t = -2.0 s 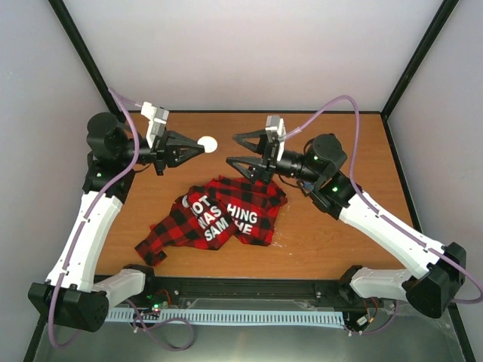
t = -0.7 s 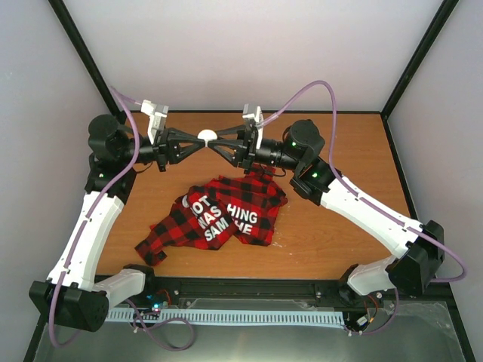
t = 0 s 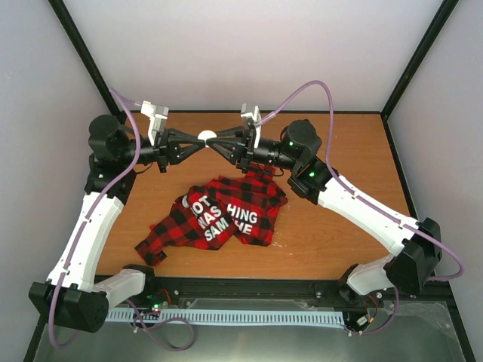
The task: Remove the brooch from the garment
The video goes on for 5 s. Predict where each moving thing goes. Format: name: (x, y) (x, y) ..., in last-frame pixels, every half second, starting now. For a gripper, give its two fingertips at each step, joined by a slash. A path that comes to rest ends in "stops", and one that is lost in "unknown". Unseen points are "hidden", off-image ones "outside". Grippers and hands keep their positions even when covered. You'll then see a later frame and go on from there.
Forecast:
round white-backed brooch: (207, 139) (207, 139) (207, 136) (207, 135) (207, 136) (208, 138) (203, 149) (200, 154) (200, 149) (200, 145) (199, 144)
robot's left gripper: (204, 142)/(204, 143) (204, 142)/(204, 143) (205, 141)/(205, 141) (205, 140)/(205, 140) (204, 140)/(204, 141) (205, 141)/(205, 141) (202, 152)/(202, 153) (196, 159)/(196, 160) (197, 151)/(197, 152) stops
robot's right gripper: (207, 142)/(209, 137) (207, 141)/(209, 137) (208, 137)/(209, 135) (208, 136)/(211, 132) (205, 139)/(210, 132) (210, 152)/(213, 141) (217, 157)/(218, 144) (224, 170)/(226, 149) (214, 163)/(216, 142) (203, 153)/(205, 142) (200, 146)/(201, 142)

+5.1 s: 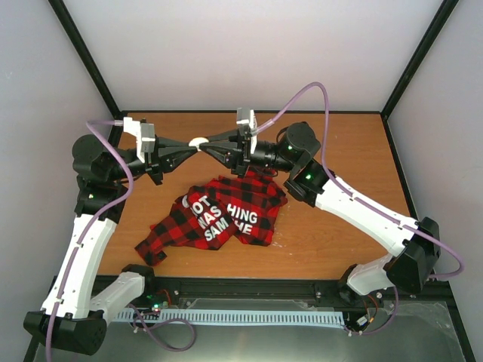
round white-backed brooch: (198, 144) (198, 143) (197, 139) (197, 137) (197, 134) (198, 134) (198, 134) (199, 136) (201, 138) (202, 142) (202, 153)
robot's right gripper: (200, 146)/(201, 142) (199, 144)/(200, 140) (198, 140)/(199, 136) (198, 136)/(200, 132) (198, 134)/(201, 129) (199, 134)/(203, 128) (200, 133)/(204, 127) (202, 132)/(207, 126) (204, 136)/(214, 125) (215, 138)/(229, 123) (228, 142)/(242, 131)

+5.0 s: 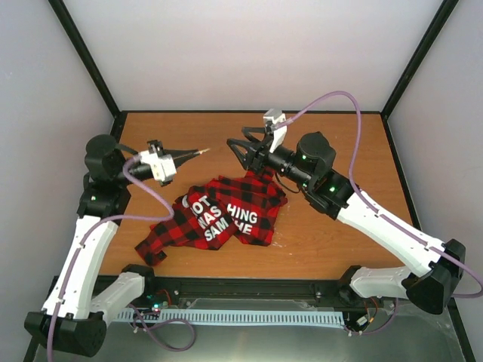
round white-backed brooch: (202, 152) (206, 173) (204, 171) (206, 170) (258, 176) (307, 183) (309, 185) (309, 185) hidden hidden (309, 185)
round white-backed brooch: (186, 201) (186, 201) (186, 201) (186, 201) (186, 201) (186, 201) (186, 201) (186, 201) (186, 201) (186, 201) (202, 195)
robot's left gripper: (198, 152)/(199, 153) (202, 171)/(202, 172) (200, 169)/(200, 169) (200, 167)/(200, 168) (199, 134)/(200, 164) (179, 162)/(187, 183) (181, 183)/(187, 198) (175, 176)/(183, 193) (167, 179)/(175, 194) (168, 199)/(175, 209) (181, 208)/(182, 208)
robot's right gripper: (228, 141)/(242, 130) (215, 158)/(225, 153) (207, 169)/(211, 168) (205, 167)/(205, 167) (266, 154)/(266, 154) (305, 175)/(306, 175) (309, 180)/(311, 181) (307, 176)/(317, 180) (223, 169)/(236, 159) (218, 199)/(224, 194) (241, 199)/(241, 198)

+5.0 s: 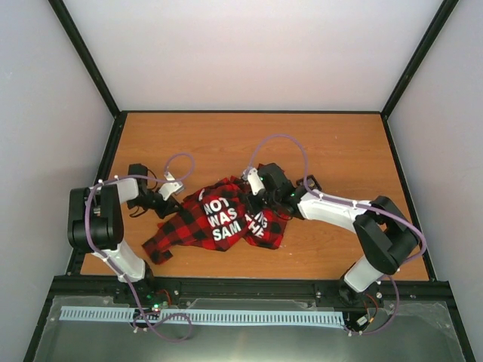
round white-backed brooch: (202, 195) (221, 186) (230, 186) (230, 186) (230, 186) (230, 186) (230, 186) (229, 182) (232, 173) (231, 173) (231, 177)
red and black plaid shirt: (223, 216) (222, 210) (220, 208) (220, 208) (220, 208) (220, 208) (220, 208) (221, 207) (226, 204) (230, 205) (231, 208)
robot's left gripper: (181, 208)/(182, 208) (166, 185)/(166, 185) (159, 179)/(167, 188) (204, 177)/(206, 191) (230, 181)/(231, 195) (226, 181)/(228, 190) (224, 187)/(225, 190) (226, 186)/(227, 187) (229, 176)/(229, 177) (230, 175)/(230, 177) (228, 177)/(228, 188)
robot's right gripper: (241, 199)/(242, 198) (257, 205)/(258, 205) (257, 209)/(267, 203) (239, 175)/(248, 171) (241, 192)/(243, 192) (237, 194)/(237, 194) (234, 194)/(234, 194) (234, 188)/(239, 188) (242, 168)/(246, 161) (236, 180)/(237, 175) (237, 180)/(237, 180)

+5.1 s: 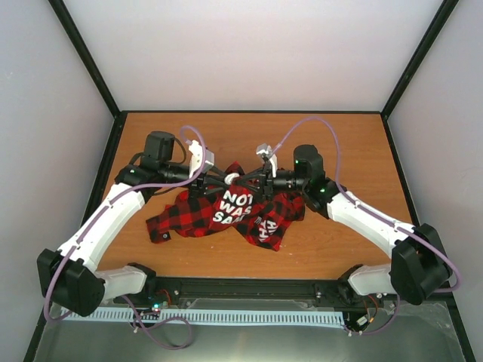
round white-backed brooch: (232, 179) (232, 179) (232, 177) (231, 178) (230, 179) (230, 178) (228, 171) (227, 161) (227, 166) (237, 176) (251, 186)
robot's left gripper: (227, 178)/(228, 187) (228, 177)/(228, 181) (227, 179)/(227, 182) (226, 181)/(226, 181) (226, 174)/(227, 181) (225, 182)/(226, 183) (223, 162)/(223, 163) (223, 164)/(223, 165) (224, 170)/(224, 171) (224, 169)/(225, 183) (206, 180)/(212, 193)
robot's right gripper: (238, 181)/(238, 181) (238, 183)/(238, 182) (238, 182)/(239, 181) (238, 180)/(238, 179) (237, 182)/(237, 181) (237, 182)/(237, 182) (237, 175)/(245, 165) (238, 167)/(244, 154) (234, 170)/(236, 159) (236, 167)/(236, 167) (276, 191)/(276, 191)

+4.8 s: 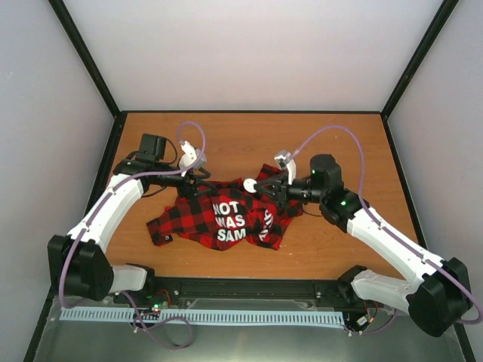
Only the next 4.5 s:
round white-backed brooch: (251, 186) hidden hidden hidden hidden (309, 186) stops
red and black plaid shirt: (230, 212) (230, 212) (230, 212) (230, 212) (221, 207) (217, 205) stops
robot's left gripper: (210, 176)/(215, 189) (201, 177)/(208, 188) (194, 190)/(201, 200) (182, 204)/(189, 212) (164, 193)/(175, 202) (157, 148)/(176, 160) (152, 168)/(173, 173) (141, 166)/(166, 171) stops
robot's right gripper: (255, 185)/(255, 185) (307, 188)/(307, 188) (312, 182)/(313, 182) (307, 182)/(307, 182) (305, 186)/(309, 181) (310, 161)/(340, 154) (361, 177)/(388, 192) (348, 170)/(375, 180) (336, 162)/(364, 168) (336, 165)/(364, 171)

